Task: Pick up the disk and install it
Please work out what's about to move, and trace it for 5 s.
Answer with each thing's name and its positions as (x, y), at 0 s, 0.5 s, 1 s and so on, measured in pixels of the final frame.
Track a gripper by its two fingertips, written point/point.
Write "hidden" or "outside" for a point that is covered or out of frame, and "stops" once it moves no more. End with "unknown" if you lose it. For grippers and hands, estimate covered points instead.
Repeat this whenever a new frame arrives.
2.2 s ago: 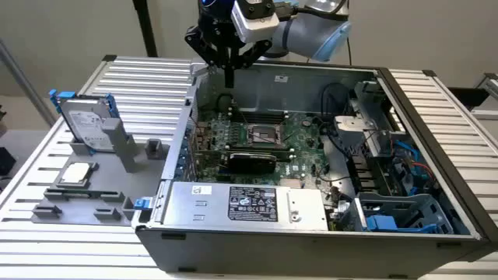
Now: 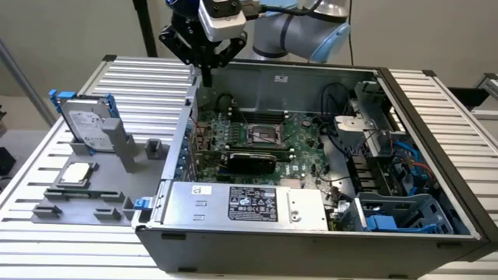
gripper: (214, 84)/(214, 84) (200, 84)/(200, 84) (187, 83)/(187, 83) (173, 83)/(173, 83) (159, 83)/(159, 83) (145, 82)/(145, 82) (131, 82)/(131, 82) (117, 82)/(117, 82) (103, 82)/(103, 82) (90, 82)/(90, 82) (78, 84)/(78, 84)

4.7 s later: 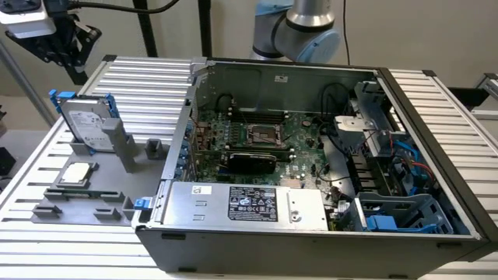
gripper: (85, 83)/(85, 83) (74, 84)/(74, 84) (65, 83)/(65, 83) (61, 79)/(61, 79) (62, 76)/(62, 76) (62, 76)/(62, 76) (62, 76)/(62, 76) (62, 76)/(62, 76) (62, 76)/(62, 76) (61, 78)/(61, 78) (62, 80)/(62, 80)

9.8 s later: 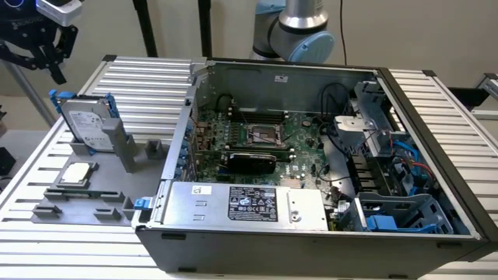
gripper: (61, 82)/(61, 82) (61, 82)/(61, 82) (61, 83)/(61, 83) (61, 83)/(61, 83) (61, 84)/(61, 84) (61, 85)/(61, 85) (61, 86)/(61, 86) (62, 87)/(62, 87) (63, 86)/(63, 86) (60, 87)/(60, 87) (69, 69)/(43, 95)

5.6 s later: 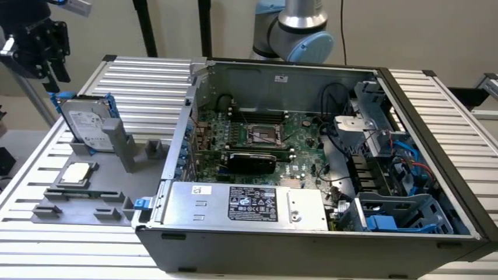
gripper: (69, 69)/(44, 95) (69, 69)/(45, 95) (71, 71)/(48, 97) (73, 75)/(51, 101) (75, 79)/(54, 105) (76, 83)/(56, 109) (78, 86)/(58, 113) (80, 90)/(61, 117) (82, 94)/(63, 120) stops

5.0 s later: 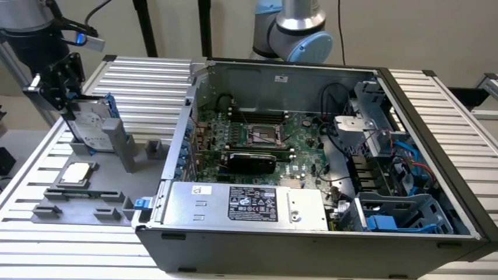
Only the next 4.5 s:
gripper: (82, 96)/(63, 123) (82, 96)/(63, 123) (82, 96)/(63, 123) (82, 96)/(64, 123) (76, 114)/(76, 114) stops

